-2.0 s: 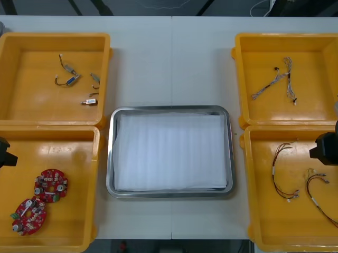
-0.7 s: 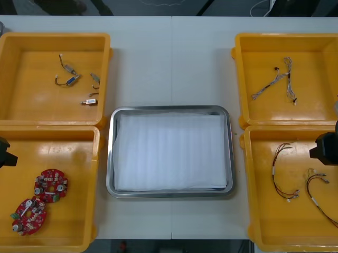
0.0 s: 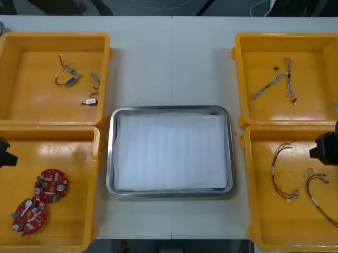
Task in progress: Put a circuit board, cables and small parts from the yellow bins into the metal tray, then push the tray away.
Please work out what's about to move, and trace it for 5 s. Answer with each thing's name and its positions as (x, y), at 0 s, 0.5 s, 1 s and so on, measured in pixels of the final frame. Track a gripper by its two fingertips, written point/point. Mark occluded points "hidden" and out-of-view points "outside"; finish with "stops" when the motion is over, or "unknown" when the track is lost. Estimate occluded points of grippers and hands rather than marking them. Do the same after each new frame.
left gripper: (9, 145)/(17, 159) (9, 145)/(17, 159) (9, 147)/(16, 161) (9, 148)/(15, 163) (14, 160)/(20, 173) (21, 174)/(26, 185) (29, 189)/(32, 198) (33, 195)/(34, 203) (39, 197)/(35, 208) (35, 199)/(33, 208) (32, 200)/(30, 206)
right gripper: (310, 154)/(316, 141) (310, 154)/(316, 141) (310, 154)/(316, 141) (310, 154)/(316, 141) (315, 166)/(322, 154) (321, 181)/(329, 171) (327, 196)/(336, 187) (318, 206)/(327, 197) (311, 207)/(321, 199) (308, 210)/(321, 201) (307, 210)/(321, 200)

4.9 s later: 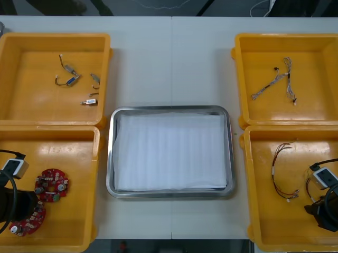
round red circuit board: (28, 217) (10, 215) (8, 192) (55, 178) (96, 170) (121, 172) (132, 172) (135, 171) stops
red, yellow and black cable: (316, 200) (316, 200) (318, 200) (330, 183) (337, 161) (336, 148) (322, 147) (313, 146) (299, 144) (258, 147) (217, 149)
left gripper: (35, 201)/(33, 207) (20, 196)/(18, 201) (22, 172)/(21, 178) (68, 162)/(66, 168) (110, 157)/(107, 162) (134, 160)/(131, 165) (143, 161)/(140, 166) (146, 157)/(142, 165) (139, 142)/(135, 156) (112, 112)/(109, 127) (85, 82)/(84, 98)
right gripper: (306, 210)/(321, 199) (310, 209)/(321, 201) (315, 206)/(319, 203) outside outside outside (317, 150)/(320, 145) (311, 149)/(314, 145) (298, 147)/(301, 143) (256, 150)/(259, 145) (215, 152)/(217, 148)

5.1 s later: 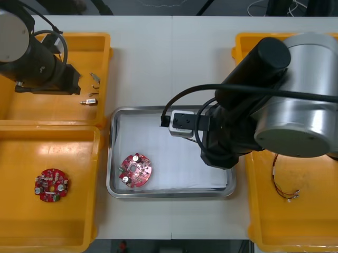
red, yellow and black cable: (209, 150) hidden hidden (191, 166) stops
small silver solenoid: (68, 67) (68, 67) (68, 67) (68, 67) (68, 67) (68, 67) (68, 68) (68, 67) (66, 51) (68, 50) (91, 76)
left gripper: (79, 76)/(79, 92) (70, 56)/(72, 70) (68, 52)/(70, 61) (72, 55)/(63, 62) (73, 59)/(63, 66) (74, 63)/(63, 70) (71, 66)/(65, 70) (70, 67)/(66, 69) (69, 51)/(64, 53) (71, 51)/(66, 52) (94, 77)/(89, 77)
right gripper: (207, 153)/(209, 149) (192, 168)/(193, 164) (190, 173)/(191, 168) (192, 173)/(192, 168) (199, 169)/(201, 159) (206, 164)/(209, 151) (228, 129)/(234, 116) (263, 95)/(269, 83) (301, 80)/(305, 67) (316, 80)/(316, 64) (304, 68)/(306, 52)

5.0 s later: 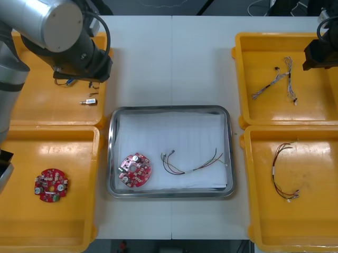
small silver solenoid: (91, 76) (115, 103) hidden hidden (129, 128) stops
grey bundled cable: (290, 81) (290, 81) (290, 81) (290, 81) (288, 81) (290, 82) (301, 78) (291, 59) (255, 72) (214, 94) (193, 116)
left gripper: (94, 77)/(89, 77) (121, 108)/(115, 108) (130, 124)/(125, 124) (132, 130)/(126, 130) (134, 129)/(125, 129) (132, 116)/(120, 117) (104, 86)/(99, 99) (85, 68)/(82, 83) (78, 68)/(78, 81) (73, 72)/(75, 83) (70, 76)/(73, 84)
right gripper: (304, 68)/(306, 52) (294, 69)/(299, 55) (284, 79)/(292, 69) (280, 83)/(292, 78) (283, 82)/(290, 80) (288, 83)/(292, 81) (299, 79)/(303, 76) (289, 61)/(293, 58) (255, 75)/(258, 71) (216, 97)/(218, 93) (195, 119)/(197, 115)

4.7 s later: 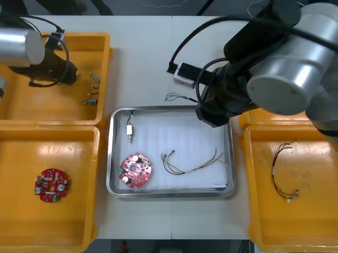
small blue solenoid: (70, 81) hidden hidden hidden (52, 78) (62, 79) (83, 92) (112, 114) (135, 132) hidden hidden
grey bundled cable: (197, 103) (190, 124) (188, 130) (187, 133) stops
left gripper: (71, 73)/(74, 84) (69, 78)/(72, 83) (63, 77)/(67, 82) (57, 76)/(60, 80) (54, 74)/(57, 79) (64, 75)/(67, 79) (84, 89)/(88, 92) (112, 111)/(117, 114) (135, 129)/(140, 131) (139, 131)/(144, 134) (140, 132)/(148, 136)
right gripper: (200, 106)/(202, 102) (191, 128)/(193, 123) (190, 134)/(191, 129) (190, 137)/(192, 131) (193, 139)/(195, 131) (207, 139)/(211, 127) (239, 131)/(245, 118) (283, 118)/(290, 106) (319, 111)/(327, 100) (329, 129)/(334, 119) (330, 143)/(337, 133)

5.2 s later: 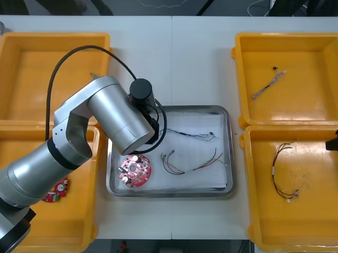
round red circuit board: (135, 170) (135, 170) (135, 170) (135, 170) (135, 170) (135, 170) (135, 170) (135, 170) (135, 170) (135, 167) (134, 162)
red, yellow and black cable: (192, 166) (192, 166) (192, 166) (192, 166) (192, 166) (192, 166) hidden hidden (192, 166) (192, 163) (191, 158)
small silver solenoid: hidden (129, 128) (129, 128) (129, 128) (129, 128) (129, 128) (129, 128) (129, 128) (129, 128) (129, 125) (129, 121)
small blue solenoid: hidden (143, 135) (143, 135) (143, 135) (143, 135) (143, 135) (143, 135) (143, 135) (143, 135) (142, 132) (142, 128)
grey bundled cable: (187, 134) (187, 134) (187, 134) (187, 134) (187, 134) (187, 134) (187, 134) (187, 134) (187, 134) (186, 132) (185, 127)
metal tray with white liner: (171, 151) (171, 151) (171, 151) (171, 151) (171, 151) (171, 151) (171, 151) (171, 151) (171, 151) (170, 148) (169, 143)
left gripper: (138, 131)/(149, 136) (124, 109)/(133, 116) (79, 103)/(85, 115) (40, 118)/(45, 132) (20, 139)/(25, 152) (15, 148)/(20, 161) stops
right gripper: (326, 147)/(336, 134) (324, 152)/(334, 139) (293, 141)/(302, 128) (262, 141)/(270, 127) (232, 152)/(238, 139) (203, 169)/(207, 156) (175, 189)/(177, 178) (170, 196)/(171, 188) (170, 200)/(171, 194) (170, 198)/(171, 193) (169, 193)/(170, 188)

